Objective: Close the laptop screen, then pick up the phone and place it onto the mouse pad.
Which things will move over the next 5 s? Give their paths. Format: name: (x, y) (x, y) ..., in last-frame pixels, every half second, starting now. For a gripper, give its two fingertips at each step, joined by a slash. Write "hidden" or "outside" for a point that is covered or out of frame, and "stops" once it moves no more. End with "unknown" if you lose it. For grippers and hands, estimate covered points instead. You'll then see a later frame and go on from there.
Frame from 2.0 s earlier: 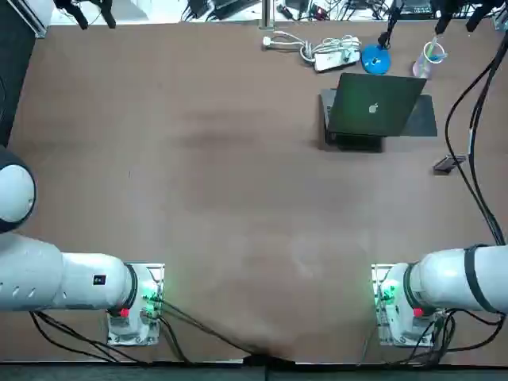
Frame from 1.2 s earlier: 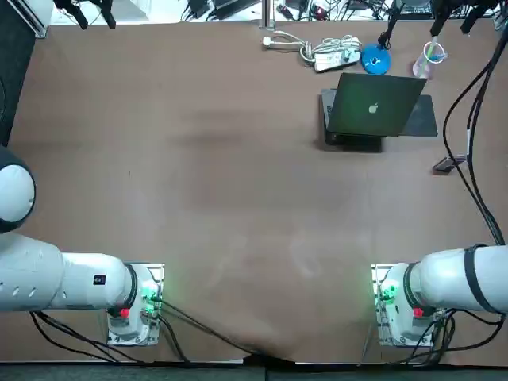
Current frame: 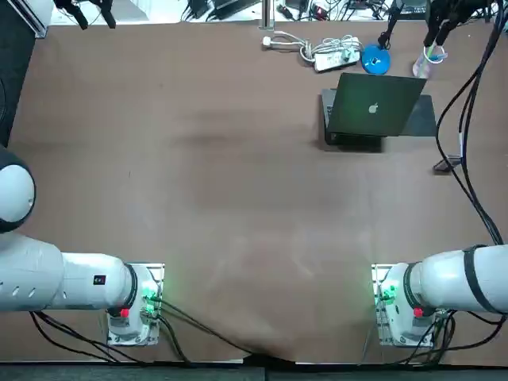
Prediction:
dark gray laptop: (372, 105) (372, 105) (372, 105) (372, 105) (372, 104) (368, 101) (364, 98) (359, 112) stops
right gripper: (427, 45)/(439, 44) (416, 50)/(421, 51) (389, 70)/(394, 71) (384, 84)/(389, 85) (379, 82)/(385, 83) (372, 87)/(377, 88) (364, 92)/(369, 93) (363, 102)/(367, 102) (387, 93)/(392, 94) (411, 85)/(417, 86) (426, 102)/(431, 104)

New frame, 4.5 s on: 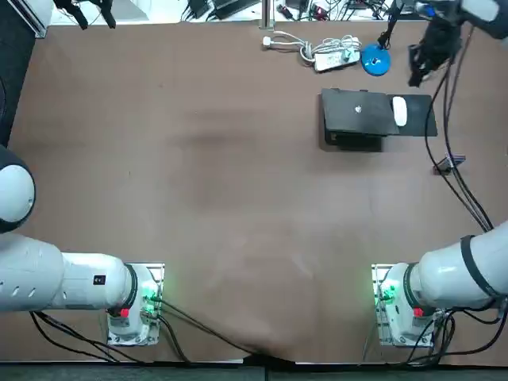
smartphone: (450, 162) (450, 162) (450, 162) (450, 162) (450, 162) (450, 162) (450, 161) (451, 160) (446, 142) (440, 116) (433, 90)
right gripper: (411, 85)/(417, 86) (426, 102)/(431, 104) (441, 120)/(445, 122) (453, 138)/(458, 141) (454, 155)/(462, 159) (445, 165)/(457, 170) (443, 166)/(455, 173) (444, 165)/(452, 171) (440, 147)/(447, 153) (434, 120)/(440, 126) (428, 94)/(434, 99)

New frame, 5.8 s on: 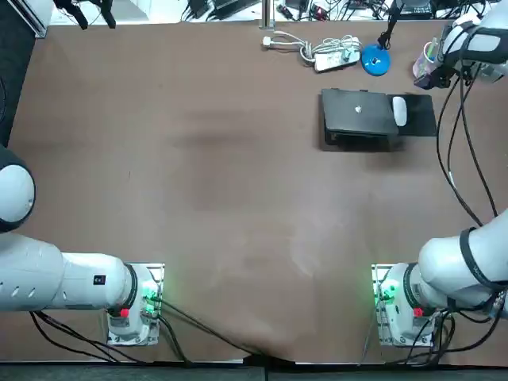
smartphone: (424, 81) (421, 85) (419, 89) (420, 91) (420, 93) (420, 98) (421, 106) stops
right gripper: (420, 83)/(425, 89) (417, 86)/(423, 92) (415, 89)/(421, 95) (415, 91)/(421, 96) (415, 92)/(421, 97) (419, 94)/(423, 103) (430, 90)/(430, 106) (443, 73)/(441, 86) (449, 54)/(450, 63) (442, 31)/(459, 33) (437, 22)/(463, 19)

